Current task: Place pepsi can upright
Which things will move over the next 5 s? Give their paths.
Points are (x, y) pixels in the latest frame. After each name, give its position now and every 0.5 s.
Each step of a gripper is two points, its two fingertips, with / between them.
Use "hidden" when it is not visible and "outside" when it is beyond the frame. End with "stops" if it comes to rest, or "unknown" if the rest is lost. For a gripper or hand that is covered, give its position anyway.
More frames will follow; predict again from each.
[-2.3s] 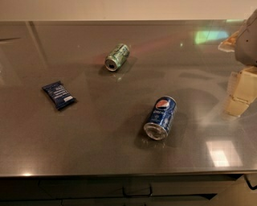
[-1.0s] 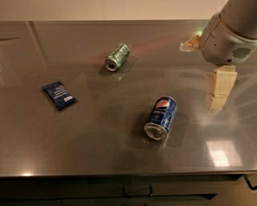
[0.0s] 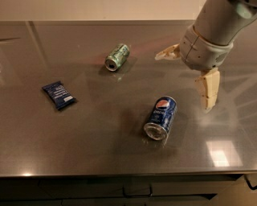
blue Pepsi can: (161, 118) (161, 118) (161, 118) (161, 118) (161, 118) (161, 118) (161, 118) (159, 116) (159, 110) (159, 93) (158, 78)
robot gripper: (155, 58)/(207, 112) (148, 70)/(207, 116) (135, 97)/(206, 127) (133, 101)/(202, 129) (131, 104)/(199, 132) (130, 105)/(195, 133) (133, 108)/(185, 131) (142, 112)/(175, 127) (146, 107)/(173, 120) (145, 89)/(171, 105) (144, 72)/(169, 89)

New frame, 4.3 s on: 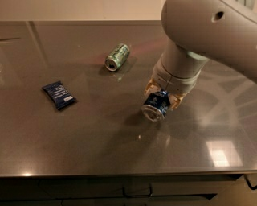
blue Pepsi can: (159, 98) (159, 83) (158, 75) (158, 71) (162, 70) (164, 71) (164, 70) (164, 70) (163, 72) stops
robot gripper: (145, 95)/(171, 110) (144, 78)/(169, 94) (143, 70)/(168, 87) (143, 67)/(168, 83) (147, 68)/(171, 80) (149, 69)/(171, 78) (149, 68)/(169, 74) (148, 68)/(166, 70) (147, 71)/(165, 69) (147, 72)/(164, 69) (147, 73)/(164, 68)

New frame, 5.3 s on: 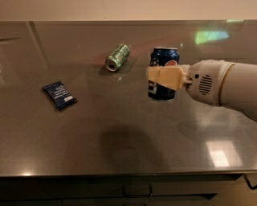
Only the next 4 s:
blue Pepsi can: (163, 74) (165, 76) (166, 80) (168, 84) (170, 89) (172, 93) (172, 97) (172, 100) (173, 103)
robot gripper: (147, 74)/(164, 68) (150, 77)/(167, 70) (152, 82)/(169, 73) (154, 88)/(172, 77) (156, 94)/(175, 80) (158, 98)/(177, 84) (159, 102)/(177, 88) (158, 105)/(177, 91) (159, 109)/(178, 94)

